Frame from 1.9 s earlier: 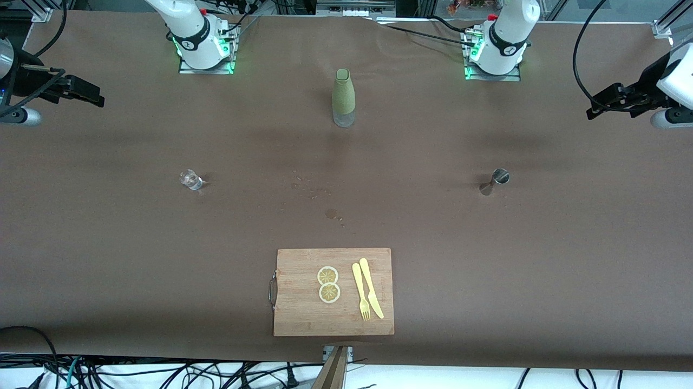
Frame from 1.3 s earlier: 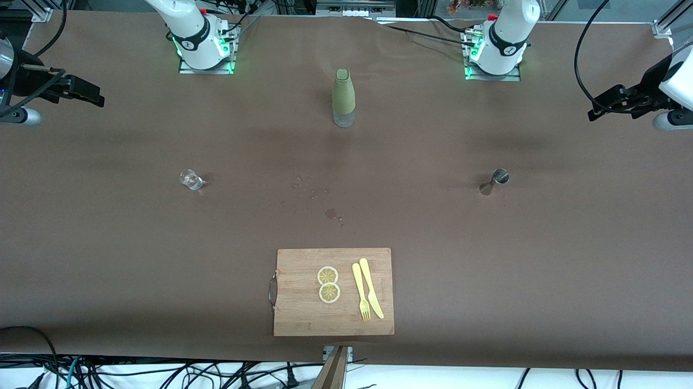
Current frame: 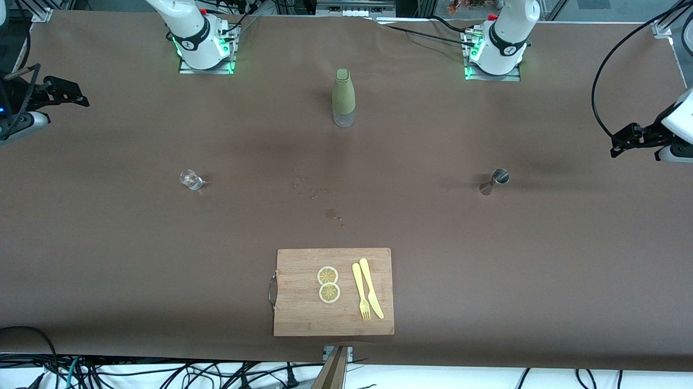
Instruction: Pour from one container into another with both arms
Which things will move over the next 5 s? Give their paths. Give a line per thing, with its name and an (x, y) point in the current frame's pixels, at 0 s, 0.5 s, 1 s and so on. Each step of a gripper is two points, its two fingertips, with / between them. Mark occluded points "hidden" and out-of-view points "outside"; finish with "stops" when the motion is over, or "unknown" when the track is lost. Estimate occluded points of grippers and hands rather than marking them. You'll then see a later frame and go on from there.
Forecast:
robot's left gripper: (613, 155)/(654, 158) (613, 167)/(651, 179) (588, 179)/(616, 199) (571, 186)/(589, 211) (547, 187)/(559, 213) (523, 178)/(529, 203) (509, 171)/(512, 196) (507, 172)/(511, 198) (489, 176)/(493, 202) (487, 178)/(490, 203) (479, 179)/(481, 199)
robot's right gripper: (49, 119)/(85, 104) (53, 146)/(75, 118) (110, 164)/(118, 132) (142, 182)/(144, 151) (162, 193)/(165, 165) (178, 198)/(180, 171) (196, 197)/(196, 170) (206, 194)/(206, 167) (213, 187)/(212, 171) (215, 176)/(214, 173) (218, 178)/(217, 174)

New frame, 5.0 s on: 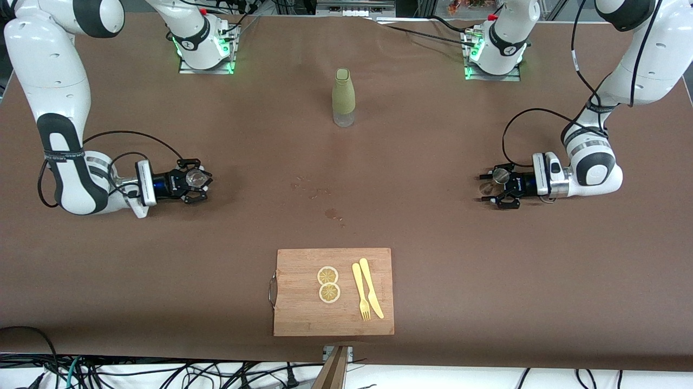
small clear glass: (197, 179) (210, 188) (224, 196) (232, 201) (234, 201) (234, 200) (234, 200) (233, 199) (232, 197) (225, 186) (218, 174)
metal jigger: (495, 182) (495, 182) (495, 182) (495, 181) (497, 179) (498, 178) (497, 177) (496, 176) (490, 176) (451, 185) (412, 194)
robot's left gripper: (480, 179)/(482, 199) (482, 177)/(483, 196) (482, 175)/(483, 193) (481, 179)/(481, 188) (481, 181)/(481, 184) (483, 179)/(483, 182) (486, 180)/(486, 182) (488, 177)/(488, 179) (475, 173)/(475, 176) (443, 186)/(443, 190) (398, 198)/(399, 201)
robot's right gripper: (217, 178)/(216, 174) (231, 189)/(229, 184) (246, 198)/(245, 193) (253, 196)/(252, 191) (254, 195)/(253, 191) (255, 195)/(254, 190) (255, 195)/(254, 190) (255, 195)/(254, 190) (254, 193)/(253, 188) (246, 182)/(244, 178) (237, 166)/(235, 162)

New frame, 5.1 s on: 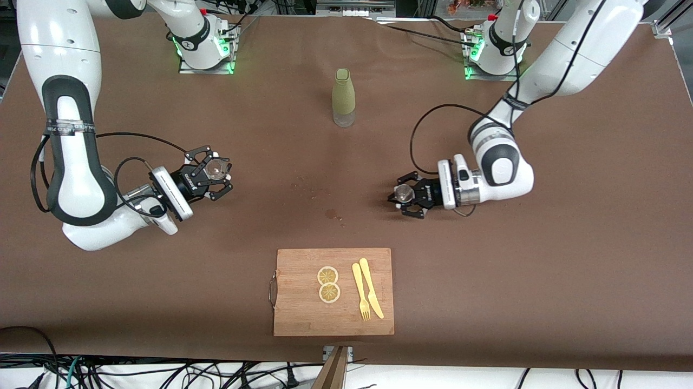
small clear glass: (217, 171) (234, 165) (252, 159) (272, 160) (285, 169) (297, 172) (306, 170) (313, 169) (316, 171) stops
metal jigger: (402, 197) (380, 196) (359, 196) (340, 188) (331, 180) (331, 181) (333, 188) stops
robot's left gripper: (386, 199)/(387, 203) (357, 200)/(358, 204) (343, 201)/(344, 204) (327, 189)/(327, 192) (319, 186)/(320, 189) (320, 187)/(320, 190) (322, 199)/(323, 202) stops
robot's right gripper: (236, 161)/(234, 157) (254, 147)/(251, 142) (269, 143)/(266, 139) (288, 152)/(286, 147) (301, 160)/(299, 156) (311, 164)/(310, 160) (325, 162)/(325, 158) stops

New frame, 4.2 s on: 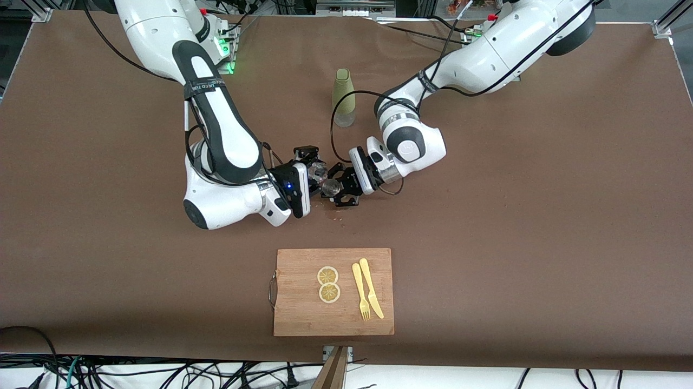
small clear glass: (317, 172) (318, 172) (318, 173) (313, 174) (267, 174) (208, 174) (186, 177) (194, 184) (202, 190) stops
metal jigger: (330, 189) (331, 190) (333, 192) (346, 200) (374, 212) (420, 219) (454, 217) (474, 209) (491, 201) (496, 198) (498, 197)
robot's left gripper: (321, 196)/(322, 199) (321, 196)/(322, 199) (322, 197)/(323, 200) (330, 206)/(331, 209) (361, 223)/(363, 226) (399, 229)/(400, 232) (445, 222)/(446, 226) (460, 212)/(461, 215) (474, 202)/(475, 205) (481, 199)/(481, 202) (481, 197)/(482, 200)
robot's right gripper: (327, 166)/(327, 161) (328, 166)/(328, 162) (329, 166)/(328, 161) (333, 170)/(333, 165) (286, 175)/(286, 170) (224, 182)/(223, 177) (199, 177)/(199, 172) (209, 187)/(209, 183) (221, 194)/(222, 190) (224, 196)/(225, 190) (217, 204)/(218, 179)

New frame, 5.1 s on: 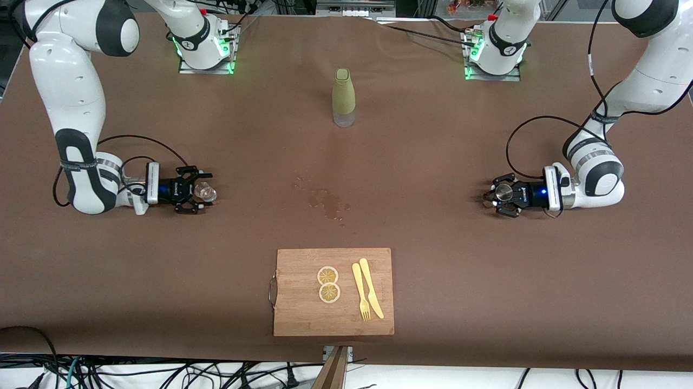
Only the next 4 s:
robot's left gripper: (482, 196)/(482, 199) (480, 195)/(480, 198) (479, 191)/(480, 200) (481, 186)/(483, 205) (502, 183)/(505, 210) (544, 200)/(550, 226) (582, 193)/(591, 223) (587, 159)/(609, 192) (583, 130)/(621, 142)
robot's right gripper: (213, 202)/(213, 176) (179, 199)/(178, 172) (134, 185)/(135, 155) (93, 157)/(103, 130) (79, 135)/(108, 122) (68, 134)/(106, 135) (9, 133)/(53, 136) (33, 133)/(75, 137) (31, 126)/(73, 131)

